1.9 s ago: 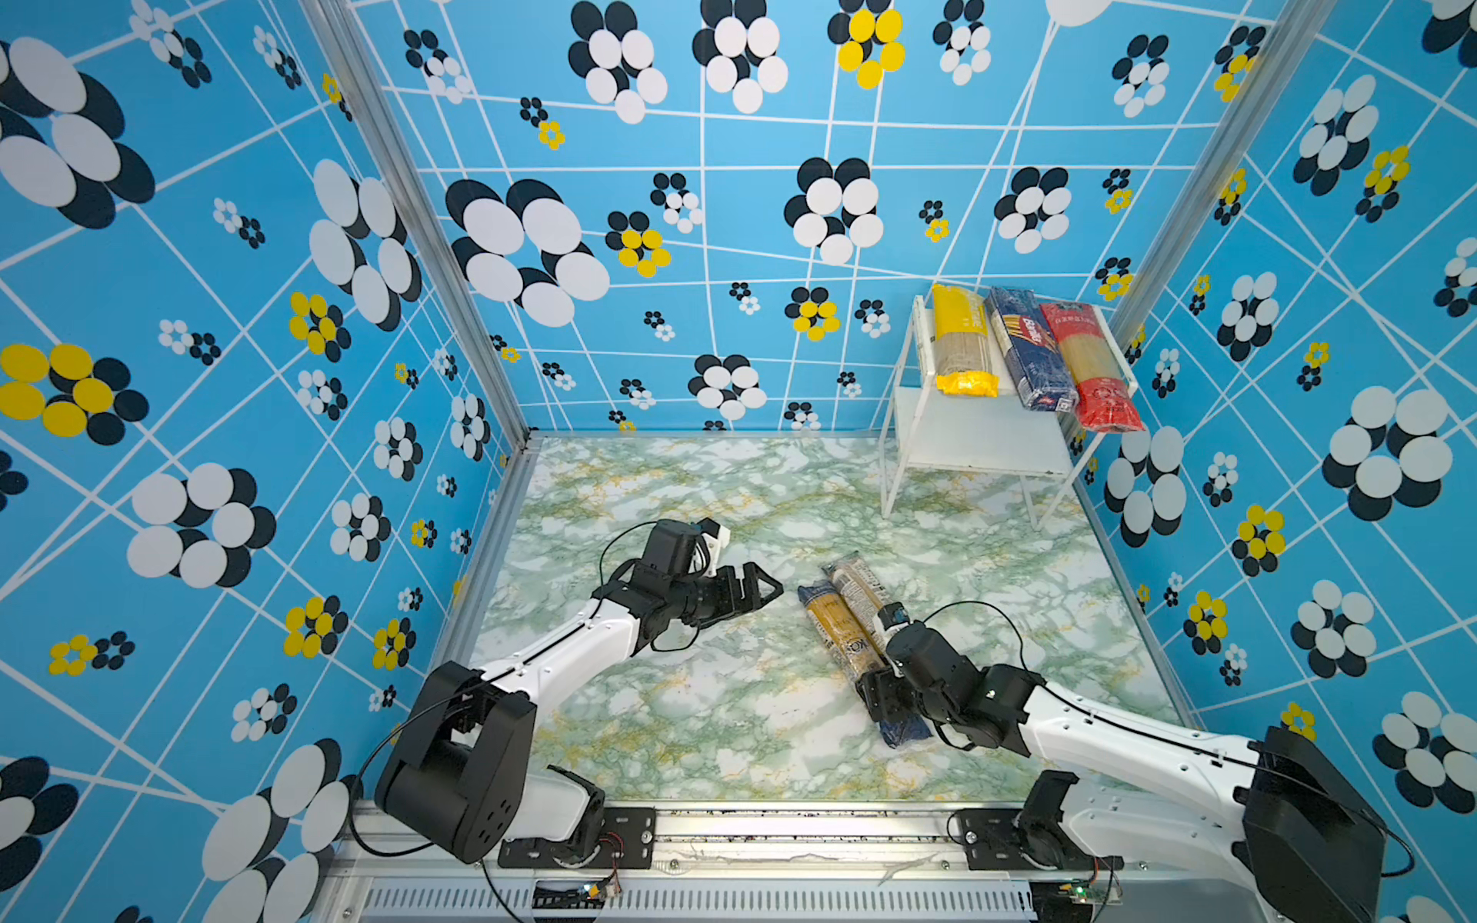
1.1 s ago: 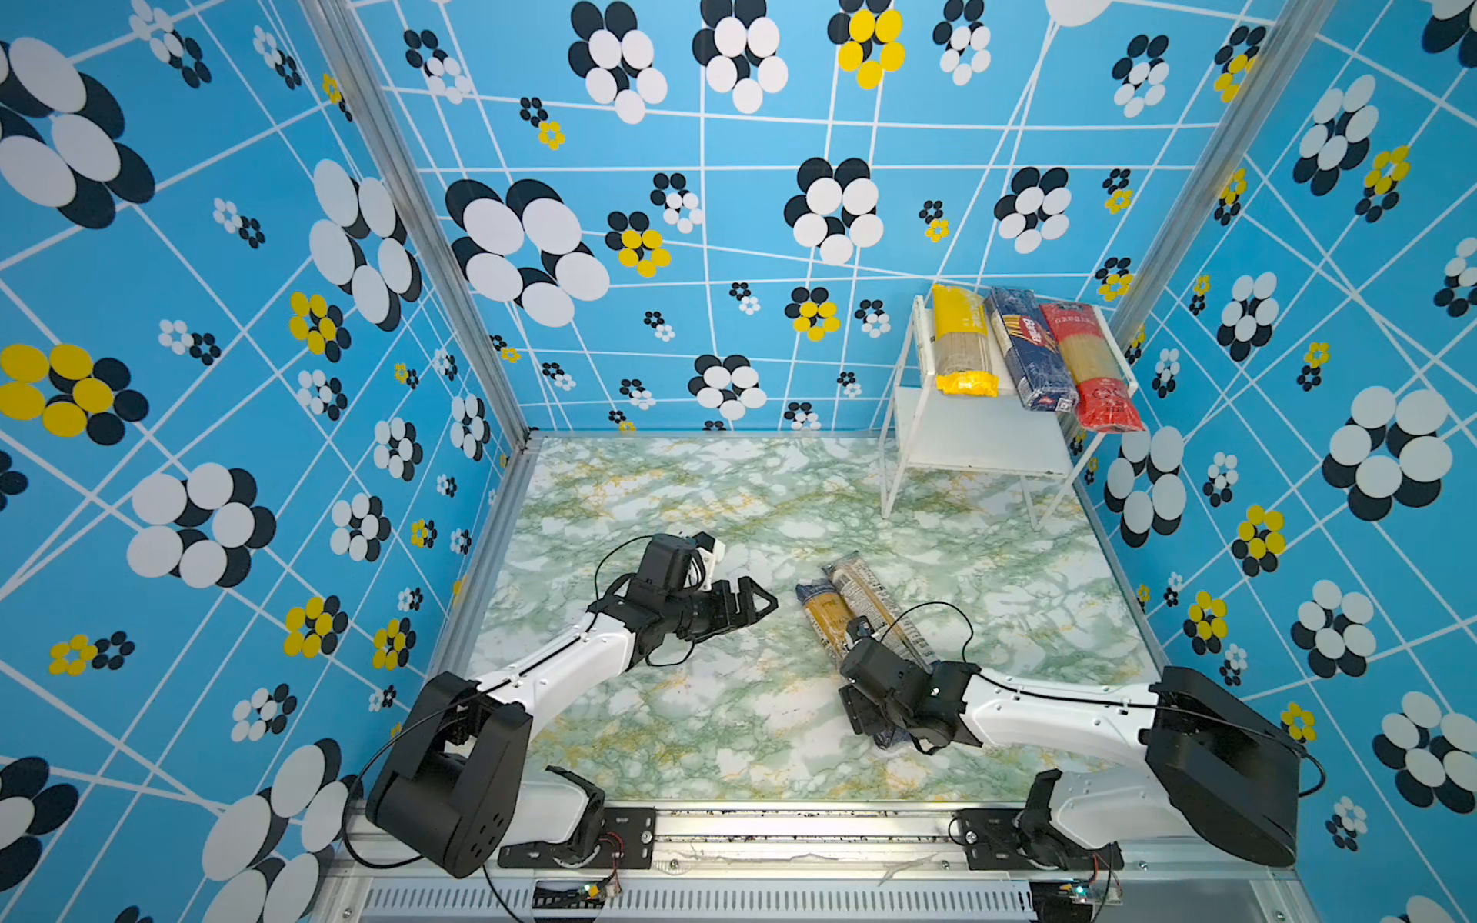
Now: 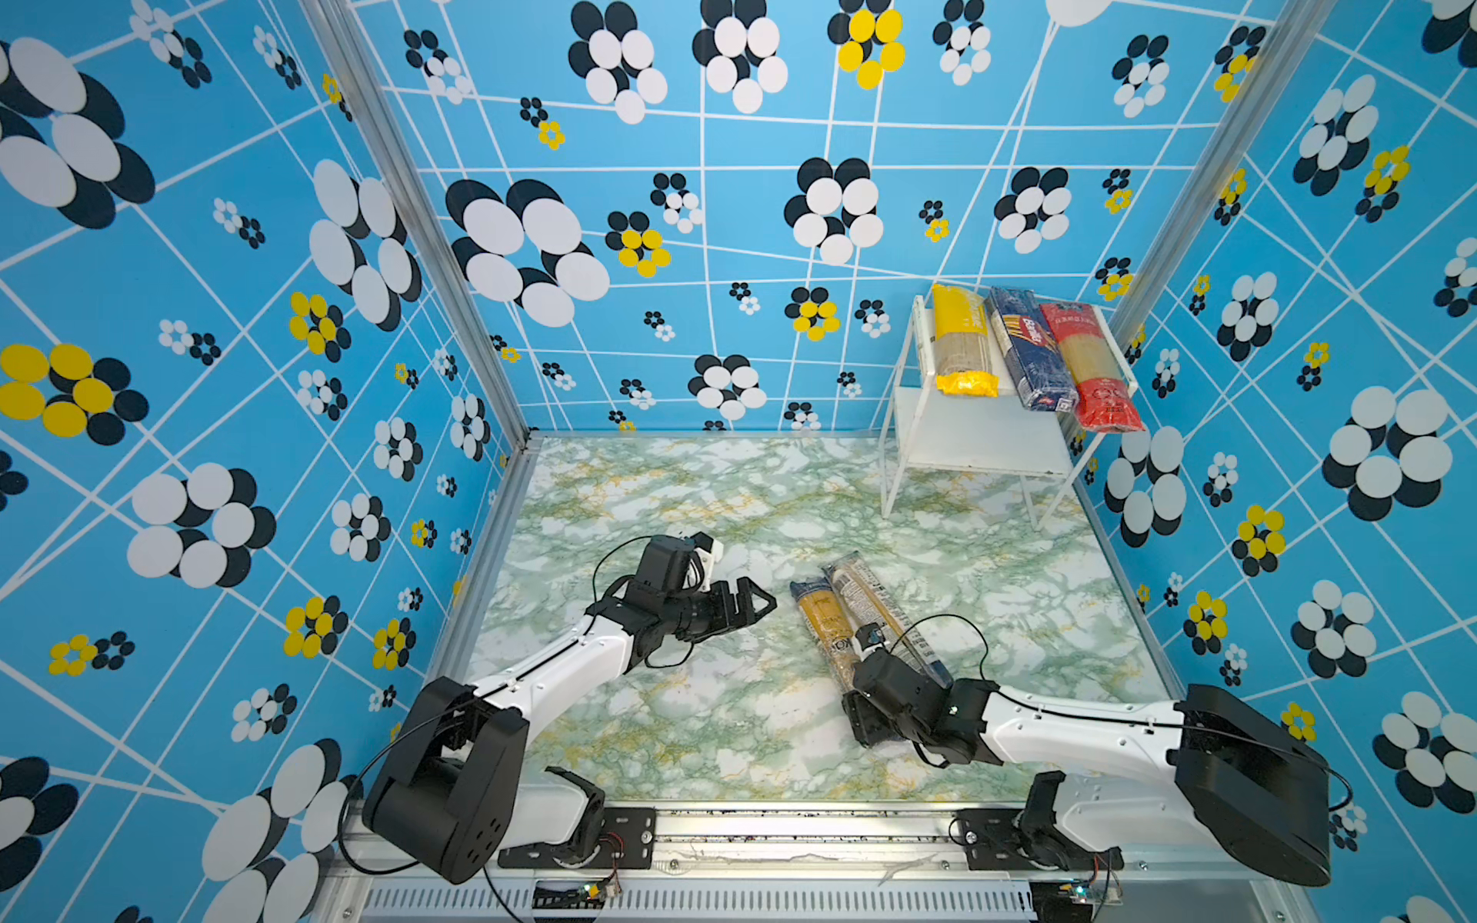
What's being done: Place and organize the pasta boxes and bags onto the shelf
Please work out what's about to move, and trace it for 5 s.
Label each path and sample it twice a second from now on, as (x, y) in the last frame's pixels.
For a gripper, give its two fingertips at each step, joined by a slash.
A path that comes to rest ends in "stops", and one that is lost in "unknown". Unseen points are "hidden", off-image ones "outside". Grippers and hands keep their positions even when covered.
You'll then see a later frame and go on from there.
yellow spaghetti bag with navy ends: (847, 655) (842, 653) (848, 653) (868, 653) (889, 653) (900, 629) (935, 610) (953, 612) (959, 584) (956, 542) (951, 522)
robot's right gripper: (845, 705)/(883, 690) (844, 706)/(873, 694) (849, 702)/(868, 695) (868, 711)/(885, 704) (894, 712)/(909, 707) (902, 691)/(915, 688) (925, 666)/(938, 667) (943, 660)/(956, 665) (945, 626)/(956, 633) (944, 586)/(954, 593) (939, 566)/(950, 572)

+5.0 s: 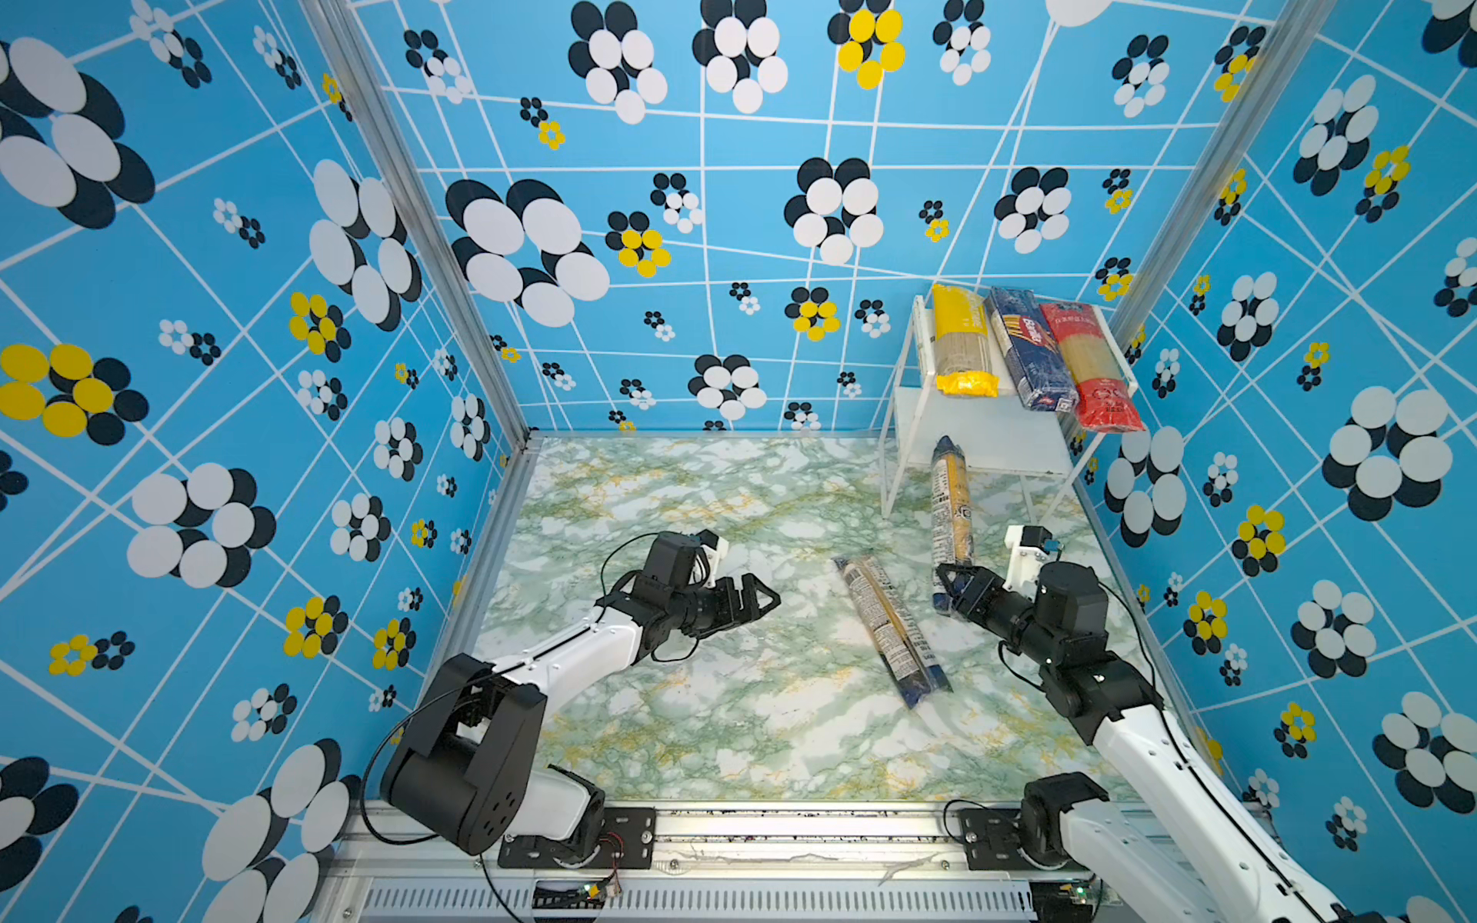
yellow spaghetti bag with navy ends: (951, 524) (954, 492) (953, 468) (955, 456) (954, 446) (952, 434) (955, 425) stops
robot's right gripper: (940, 567)/(950, 573) (942, 533)/(953, 540) (941, 510)/(951, 517) (945, 489)/(955, 497) (940, 483)/(949, 491) (935, 471)/(943, 479) (939, 456)/(947, 464) (943, 445)/(950, 453) stops

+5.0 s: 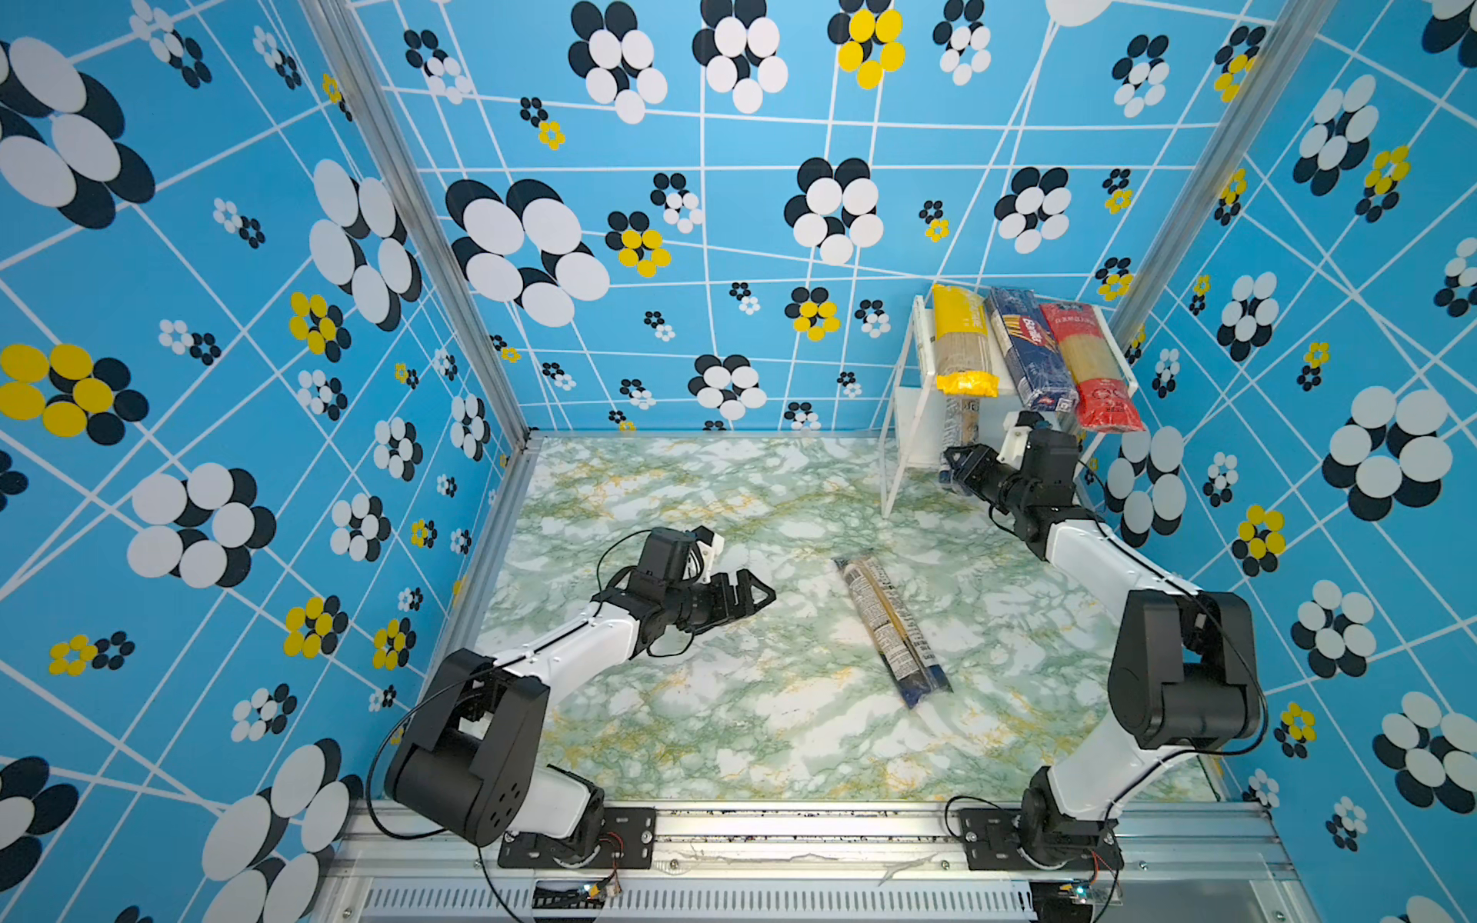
robot's left gripper: (736, 610)/(773, 596) (734, 610)/(772, 595) (734, 609)/(772, 594) (735, 608)/(773, 594) (748, 615)/(786, 603) (762, 617)/(802, 607) (767, 618)/(807, 608) (767, 618)/(807, 608) (765, 620)/(805, 610) (759, 623)/(798, 612) (755, 624)/(793, 613)
robot's right gripper: (947, 449)/(957, 457) (950, 435)/(965, 446) (949, 447)/(971, 459) (960, 489)/(988, 498) (950, 578)/(980, 591) (934, 630)/(964, 644) (912, 666)/(945, 678) (895, 674)/(938, 682) (907, 667)/(961, 670) (884, 670)/(936, 664) (869, 672)/(915, 663)

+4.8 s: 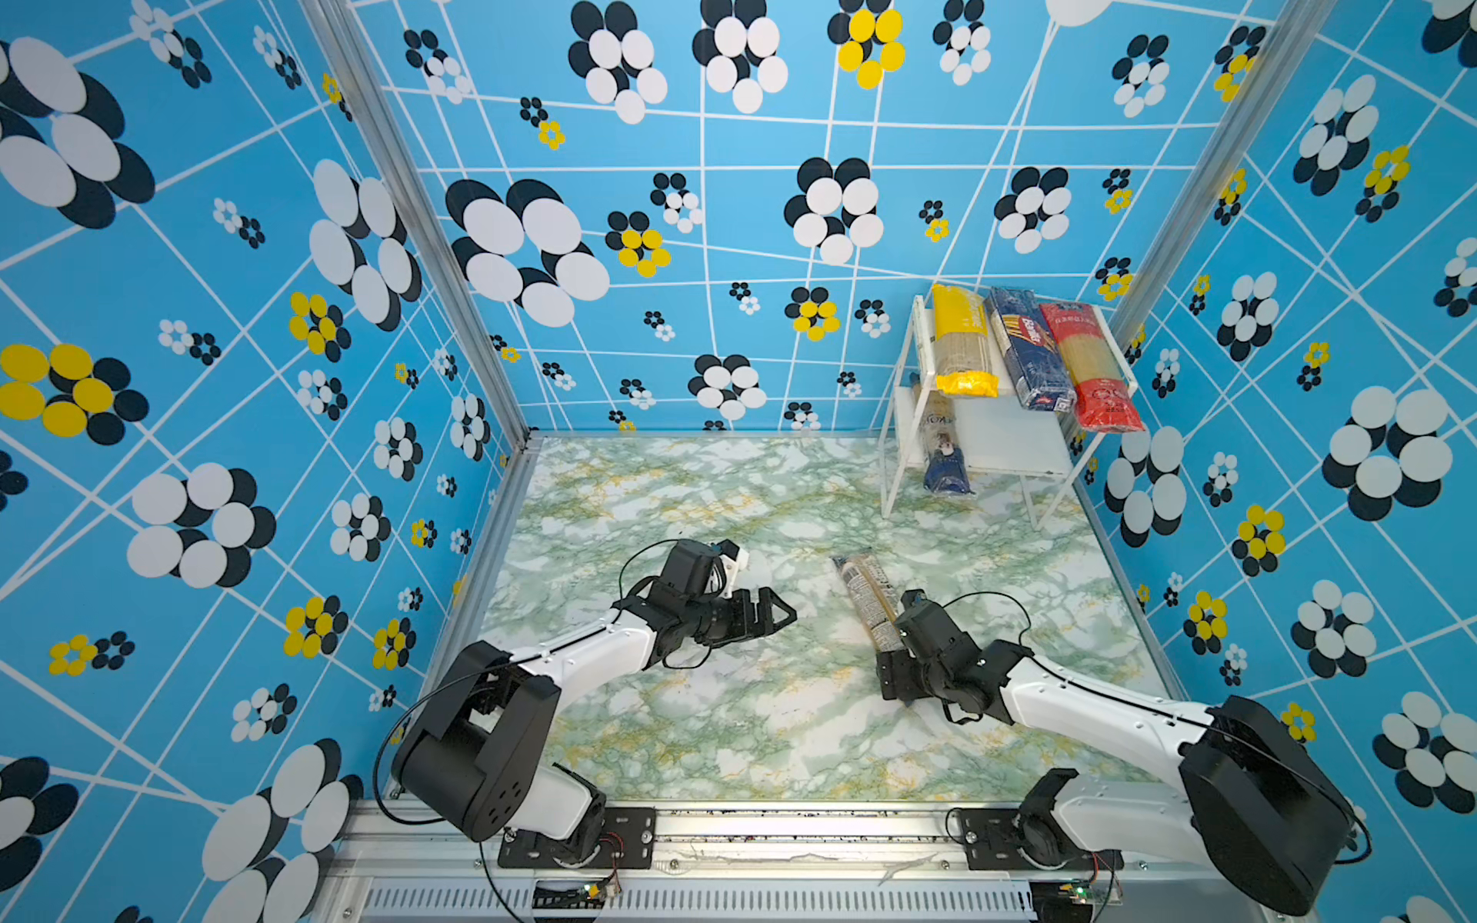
white-labelled spaghetti bag: (884, 618) (865, 609) (864, 608) (862, 608) (861, 607) (876, 614) (891, 621) (937, 619) (970, 611) (991, 581) (1004, 554)
robot's right gripper: (878, 672)/(927, 665) (847, 664)/(894, 655) (852, 669)/(906, 659) (848, 668)/(902, 657) (850, 656)/(888, 650) (863, 654)/(880, 654) (892, 665)/(908, 668) (934, 676)/(949, 683) (959, 666)/(975, 674) (984, 630)/(1003, 636) (998, 608)/(1020, 611)

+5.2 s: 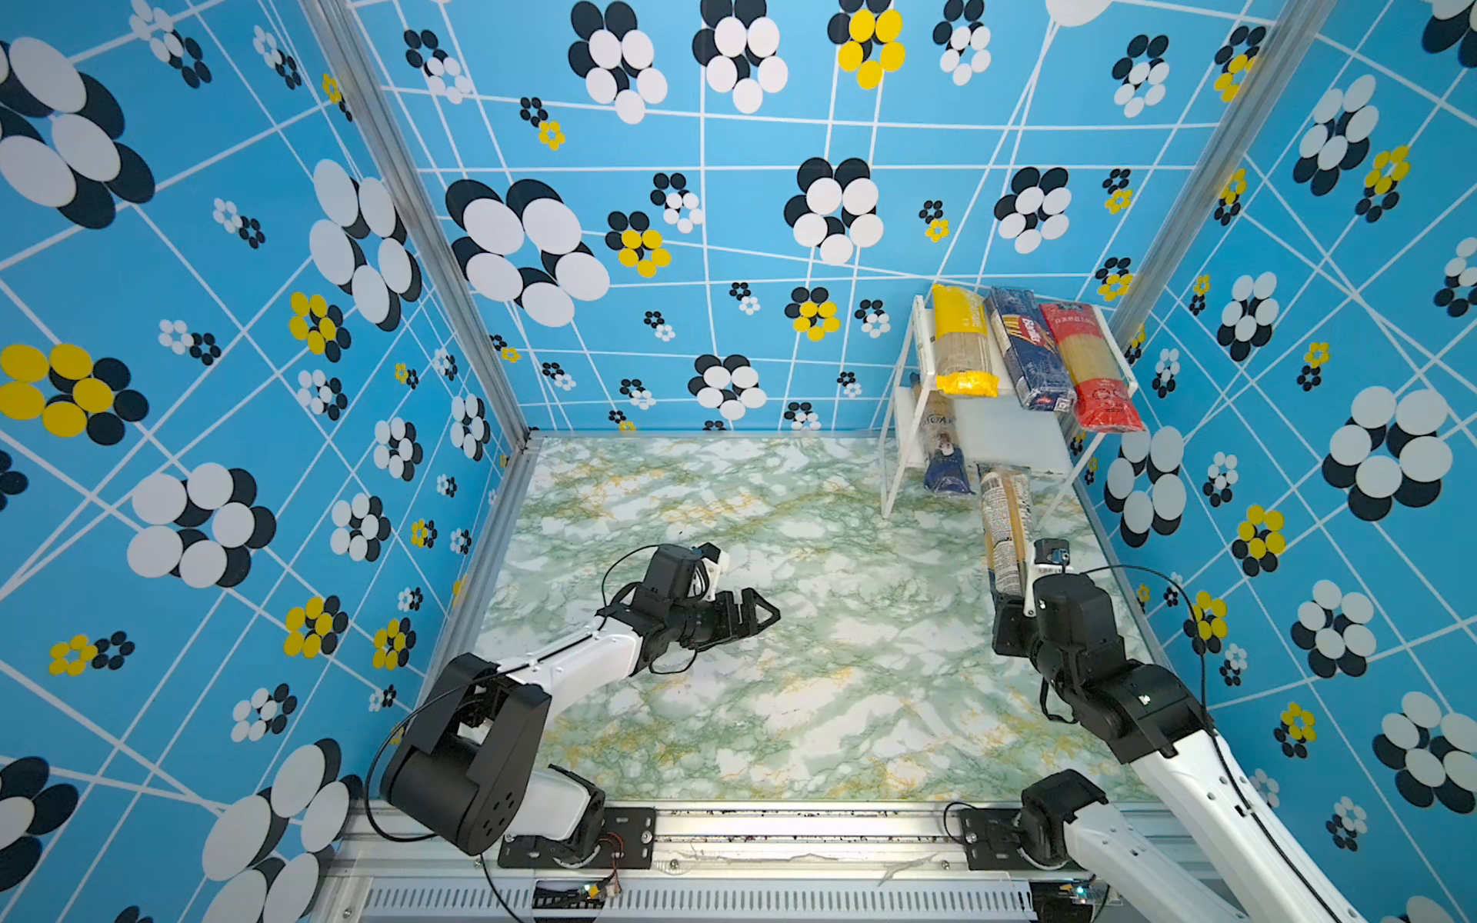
white-labelled spaghetti bag: (1006, 547) (1012, 516) (1017, 485) (1023, 464) (1030, 458) (1029, 453) (1025, 449) stops
robot's right gripper: (1000, 598)/(1024, 600) (1017, 562)/(1042, 560) (1022, 547)/(1046, 542) (1025, 520)/(1048, 513) (1025, 508)/(1046, 500) (1029, 504)/(1047, 495) (1028, 488)/(1047, 479) (1029, 488)/(1047, 478) (1026, 484)/(1044, 475) (1025, 484)/(1041, 474) (1023, 472)/(1052, 458)

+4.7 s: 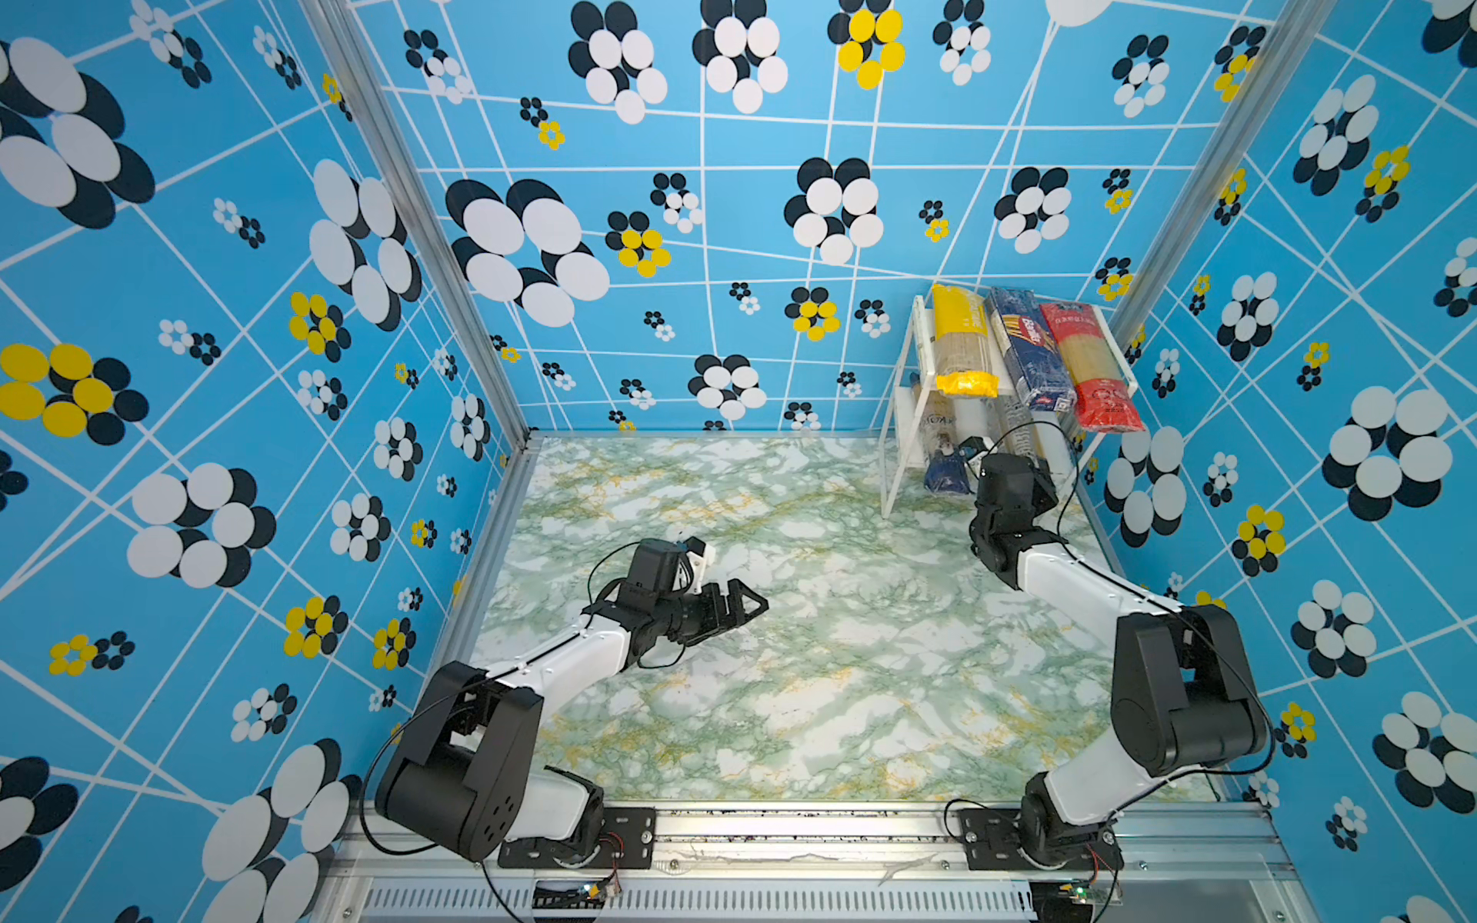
robot's left gripper: (730, 621)/(765, 605) (728, 620)/(764, 604) (727, 615)/(763, 600) (717, 594)/(755, 583) (692, 567)/(737, 564) (661, 542)/(715, 547) (621, 535)/(678, 537) (606, 548)/(662, 554) stops
robot's right gripper: (1023, 484)/(1044, 472) (1025, 467)/(1057, 452) (1028, 473)/(1065, 459) (1009, 511)/(1056, 495) (970, 558)/(1017, 548) (945, 574)/(988, 571) (961, 564)/(1008, 566) (969, 554)/(1017, 559) stops

